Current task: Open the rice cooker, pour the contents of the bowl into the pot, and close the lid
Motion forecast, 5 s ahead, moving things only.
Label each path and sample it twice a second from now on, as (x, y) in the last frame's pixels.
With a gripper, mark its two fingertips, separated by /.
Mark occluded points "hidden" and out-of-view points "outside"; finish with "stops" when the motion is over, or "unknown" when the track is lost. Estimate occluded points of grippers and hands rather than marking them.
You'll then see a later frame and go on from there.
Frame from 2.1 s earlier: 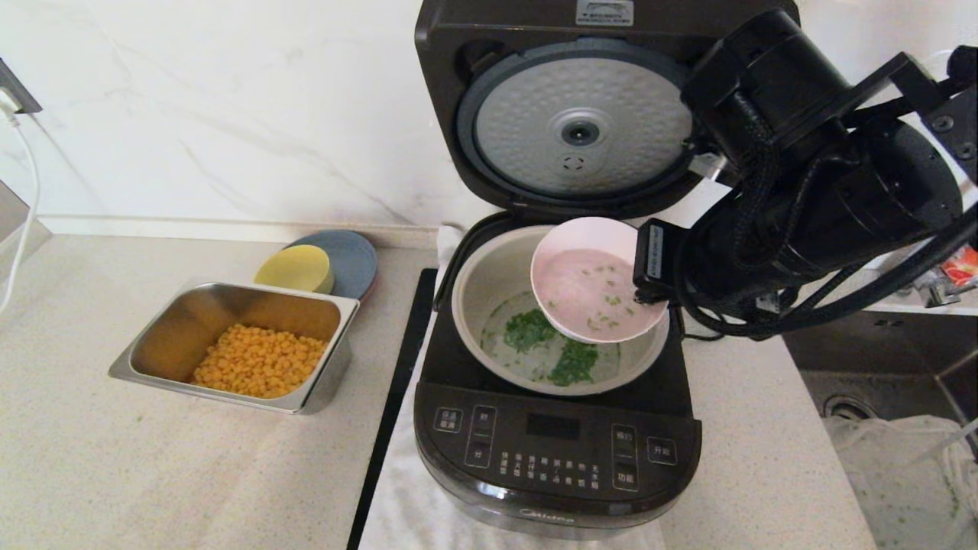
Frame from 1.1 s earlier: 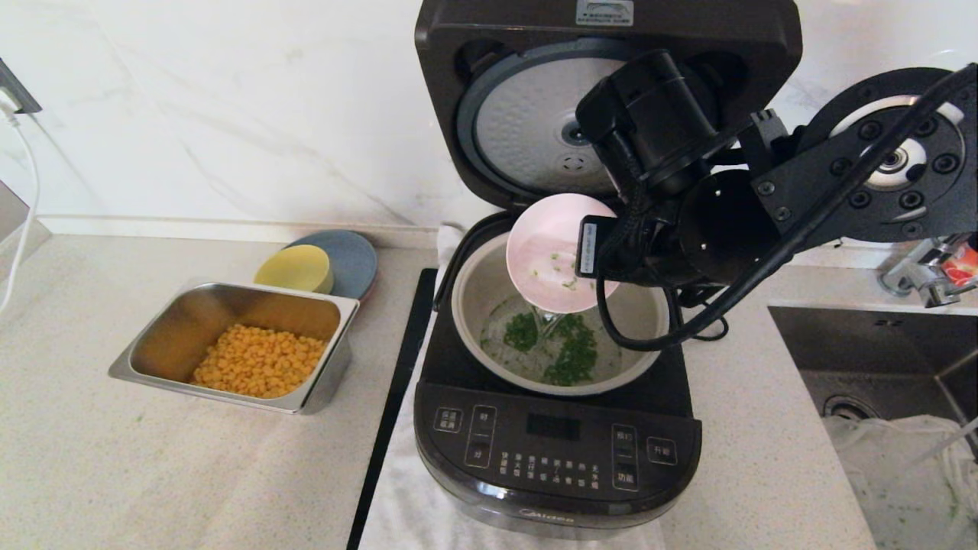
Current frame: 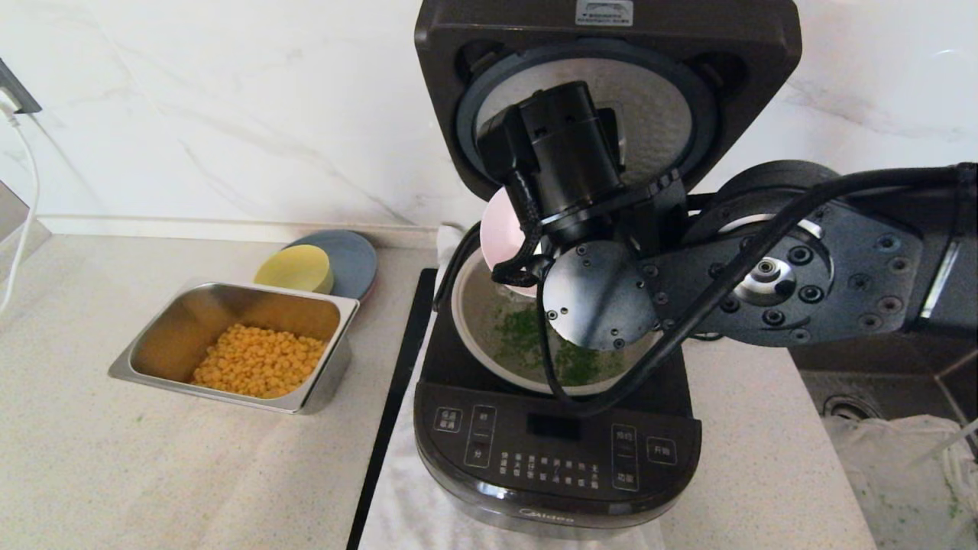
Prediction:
pink bowl: (538, 237) (543, 227) (548, 217) (548, 212) (536, 216) (532, 218) (555, 213) (616, 232) (801, 302) (883, 440) (833, 481)
robot's right gripper: (585, 203)/(588, 203) (585, 210)/(588, 211) (595, 205)/(598, 205) (616, 183)/(619, 183) (599, 191)/(602, 191) (591, 184)/(594, 184) (610, 167)/(613, 166) (657, 185)/(660, 185) (830, 266)/(833, 266) (936, 424)/(939, 425) (856, 468)/(858, 470)

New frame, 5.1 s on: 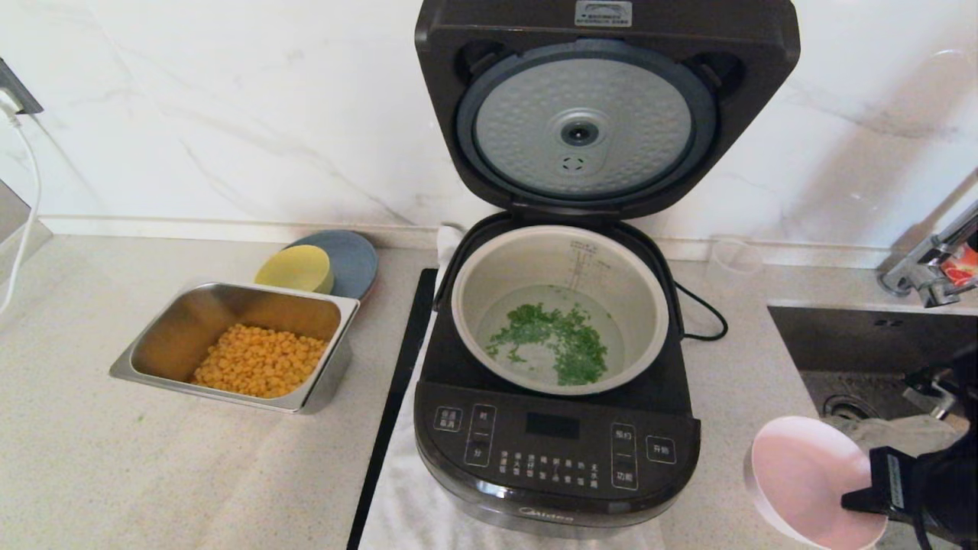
pink bowl: (814, 484) (794, 472) (774, 459) (766, 451) stops
robot's right gripper: (844, 467)/(847, 468) (805, 459)/(808, 461) (795, 456)/(797, 457) (786, 439)/(796, 444) (781, 401)/(833, 432) (836, 342)/(911, 388) (912, 356)/(937, 369) outside outside outside outside

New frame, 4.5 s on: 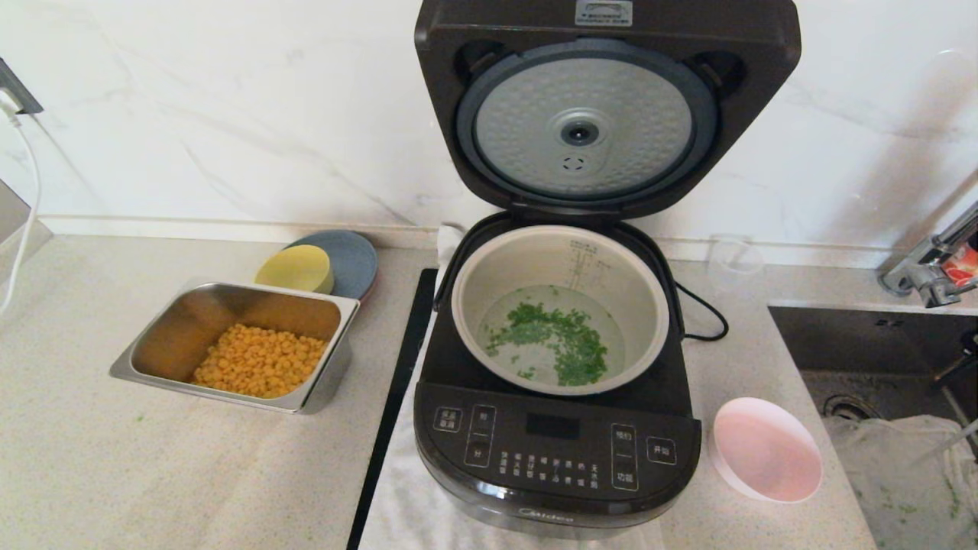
robot's right gripper: outside outside outside outside outside outside outside outside (922, 226)/(924, 226) (888, 154)/(889, 156) (876, 46)/(876, 48)

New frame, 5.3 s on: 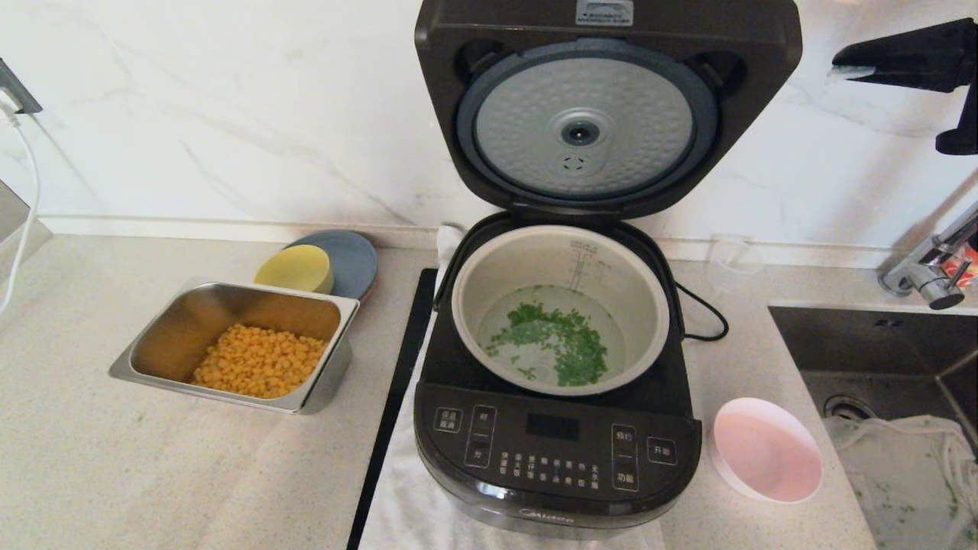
rice cooker lid: (597, 98) (597, 98) (597, 98) (598, 99) (596, 129) (580, 214) (565, 284) (560, 308) stops
robot's right gripper: (853, 17)/(852, 19) outside/(803, 1) outside (719, 4)/(719, 6) (724, 35)/(724, 37) (692, 142)/(691, 144) (672, 281)/(672, 283) (655, 324)/(655, 325) (653, 320)/(653, 321) (711, 227)/(712, 228) (742, 319)/(743, 320)

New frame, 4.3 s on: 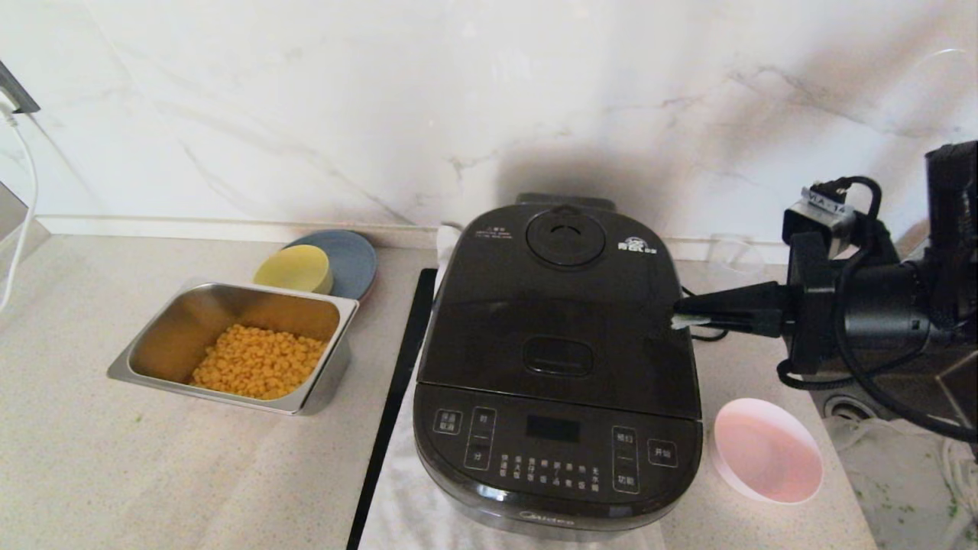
robot's right gripper: (677, 275)/(678, 276) (746, 256)/(747, 257) (719, 396)/(721, 396) (671, 433)/(673, 433) (649, 439)/(650, 439) (645, 434)/(646, 434) (652, 429)/(653, 429) (659, 420)/(660, 420) (660, 415)/(661, 415) (647, 409)/(648, 409) (641, 406)/(642, 406)

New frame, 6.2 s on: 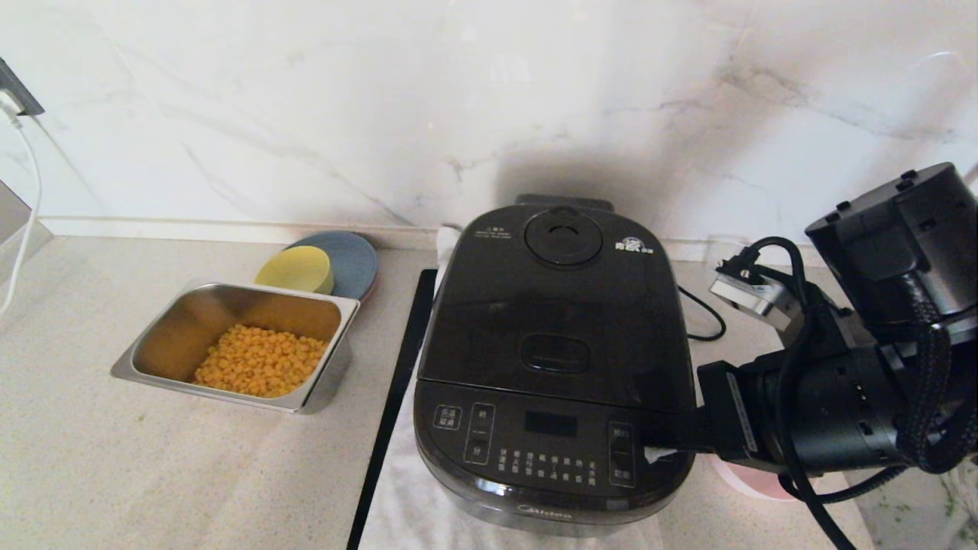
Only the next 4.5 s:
robot's right gripper: (638, 409)/(639, 409) (641, 407)/(643, 407) (649, 394)/(650, 394) (772, 264)/(774, 265) outside outside outside outside outside outside

